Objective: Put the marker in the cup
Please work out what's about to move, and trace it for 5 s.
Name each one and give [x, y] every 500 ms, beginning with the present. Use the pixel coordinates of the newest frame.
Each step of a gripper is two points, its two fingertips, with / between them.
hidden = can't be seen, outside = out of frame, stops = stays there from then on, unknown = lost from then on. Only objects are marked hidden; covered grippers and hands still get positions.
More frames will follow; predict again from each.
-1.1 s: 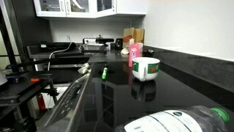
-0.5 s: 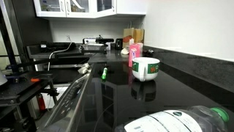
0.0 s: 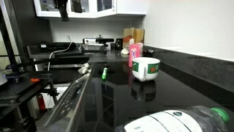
green and white marker: [105, 73] [105, 73] [105, 73] [105, 73] [105, 73] [105, 73] [108, 73] [114, 69] [123, 51] [130, 42] [134, 43]
gripper: [78, 12]/[66, 20] [97, 39]/[79, 40] [108, 51]/[91, 52] [111, 60]/[95, 60] [116, 66]/[101, 66] [116, 70]/[102, 70] [115, 72]/[107, 71] [115, 70]/[112, 70] [127, 47]/[123, 48] [129, 31]/[125, 31] [133, 31]/[129, 31]

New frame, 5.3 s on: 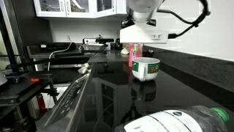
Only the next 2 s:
green and white marker: [136, 43] [140, 51] [144, 60] [144, 62] [145, 64]
gripper: [138, 34]/[134, 34] [147, 41]/[142, 41] [154, 47]/[142, 47] [162, 46]/[141, 45] [151, 45]/[133, 43]

